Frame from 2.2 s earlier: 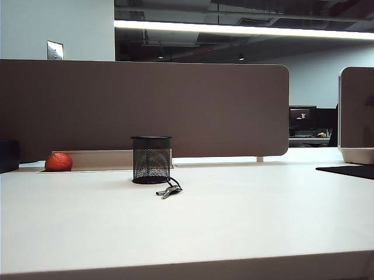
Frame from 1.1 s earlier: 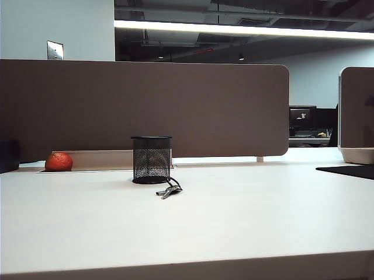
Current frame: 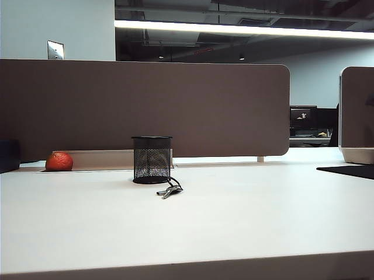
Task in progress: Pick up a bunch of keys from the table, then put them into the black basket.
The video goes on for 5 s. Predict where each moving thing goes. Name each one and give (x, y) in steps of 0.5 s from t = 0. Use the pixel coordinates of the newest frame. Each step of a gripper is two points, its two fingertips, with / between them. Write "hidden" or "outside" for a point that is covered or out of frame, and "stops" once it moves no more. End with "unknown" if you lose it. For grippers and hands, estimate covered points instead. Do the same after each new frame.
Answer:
robot's right gripper: outside outside outside/(287, 10) (201, 63)/(237, 102) (178, 88)/(213, 123) (147, 128)/(182, 159) (141, 150)/(177, 179) (141, 152)/(176, 178) (142, 164)/(178, 189) (164, 182)/(164, 183) (165, 182)/(167, 184)

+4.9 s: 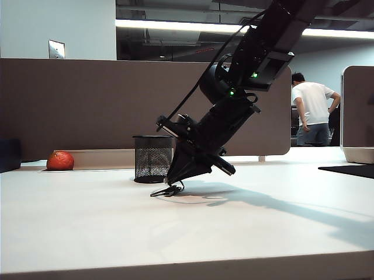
bunch of keys on black ring: (168, 190) (176, 176) (176, 139) (176, 101) (175, 94) (168, 101) (156, 120) (154, 127) (155, 139) (158, 165) (158, 172)
robot's right gripper: (165, 182)/(167, 184) (164, 167)/(166, 168) (164, 115)/(166, 117) (162, 86)/(164, 87) (164, 71)/(166, 72) (158, 87)/(160, 88) (143, 105)/(145, 105) (146, 112)/(147, 113) (139, 107)/(146, 111) (140, 111)/(147, 115) (146, 83)/(147, 84)

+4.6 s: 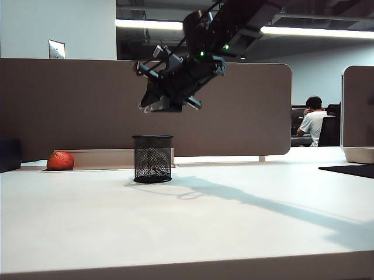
robot's right gripper: (140, 107)/(147, 111) (154, 63)/(155, 63) (200, 32)/(201, 32) (265, 0)/(266, 1) outside outside outside outside outside outside outside

